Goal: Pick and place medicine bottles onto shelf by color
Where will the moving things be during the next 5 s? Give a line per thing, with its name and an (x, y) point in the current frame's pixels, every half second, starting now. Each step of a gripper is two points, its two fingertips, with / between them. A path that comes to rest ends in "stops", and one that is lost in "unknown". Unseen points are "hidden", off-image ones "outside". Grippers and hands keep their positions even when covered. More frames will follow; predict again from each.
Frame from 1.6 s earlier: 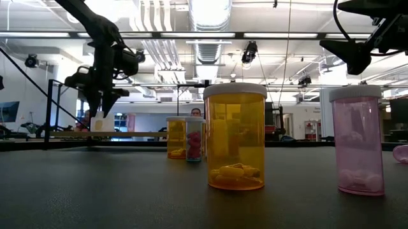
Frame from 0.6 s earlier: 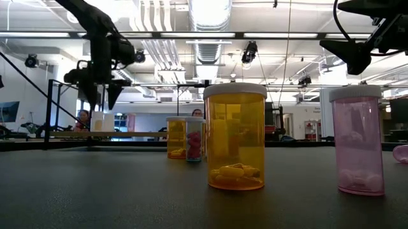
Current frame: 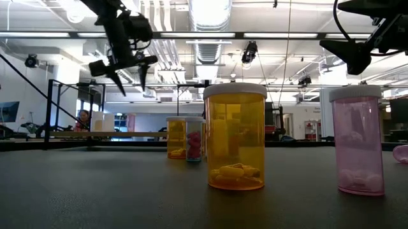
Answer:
orange pill bottle: (195, 137) (195, 137) (195, 137) (195, 137) (195, 137) (195, 137) (193, 137) (191, 137) (186, 137) (178, 137) (170, 137)
left gripper: (126, 97)/(143, 92) (145, 94)/(165, 88) (164, 92)/(186, 84) (174, 100)/(202, 92) (176, 114)/(211, 107) (176, 123)/(210, 117) (180, 123)/(207, 119) (185, 123)/(205, 120) (181, 123)/(201, 121) (172, 123)/(196, 120) (162, 122)/(191, 120)

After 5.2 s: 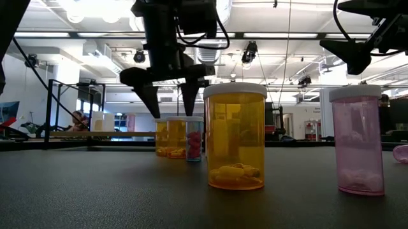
orange pill bottle: (166, 137) (165, 135) (163, 133) (161, 131) (157, 137) (157, 137) (157, 137) (158, 136) (158, 133) (156, 126) (153, 119)
left gripper: (159, 122)/(189, 120) (156, 123)/(185, 121) (153, 123)/(180, 122) (150, 124)/(175, 123) (162, 103)/(178, 103) (148, 107)/(173, 107) (138, 125)/(181, 122) (143, 128)/(176, 124) (146, 129)/(172, 125) (145, 124)/(167, 121) (144, 118)/(161, 117)

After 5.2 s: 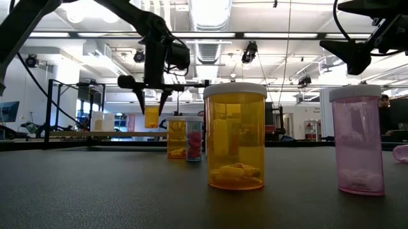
left gripper: (143, 116)/(159, 116) (144, 118)/(160, 118) (144, 120)/(160, 120) (145, 121)/(160, 121) (145, 121)/(162, 121) (144, 116)/(165, 115) (150, 100)/(172, 97) (158, 88)/(183, 84) (157, 87)/(190, 80) (159, 105)/(202, 97) (163, 129)/(213, 123)

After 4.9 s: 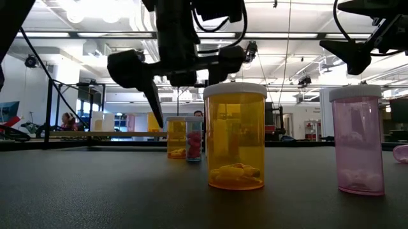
blue bottle with red pills: (194, 139) (194, 139) (194, 138) (188, 125) (177, 94) (164, 82) (164, 94) (168, 102) (171, 111) (174, 117) (174, 119)
left gripper: (162, 128)/(214, 122) (168, 133)/(211, 128) (174, 137)/(207, 133) (178, 125)/(198, 123) (169, 95)/(186, 94) (157, 83)/(171, 82) (157, 94)/(169, 93) (161, 103)/(172, 101) (166, 112)/(175, 109) (169, 118)/(177, 114) (169, 119)/(178, 115)

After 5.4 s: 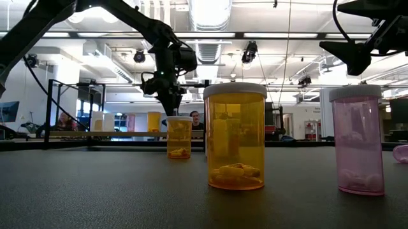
left gripper: (170, 121)/(178, 116) (167, 122)/(176, 118) (167, 123)/(176, 118) (167, 123)/(176, 118) (169, 123)/(178, 118) (169, 119)/(177, 115) (170, 104)/(179, 101) (170, 89)/(182, 86) (159, 85)/(178, 83) (156, 95)/(183, 93) (154, 111)/(188, 109)

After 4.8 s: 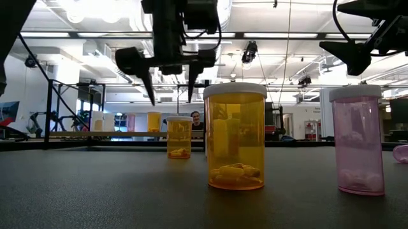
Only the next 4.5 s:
orange pill bottle: (179, 137) (175, 137) (171, 137) (161, 129) (153, 111) (146, 108) (148, 117) (149, 119) stops
left gripper: (154, 106)/(189, 104) (154, 117)/(186, 117) (154, 129)/(183, 130) (147, 125)/(174, 127) (142, 108)/(164, 110) (136, 106)/(155, 107) (139, 115)/(156, 115) (140, 118)/(157, 118) stops

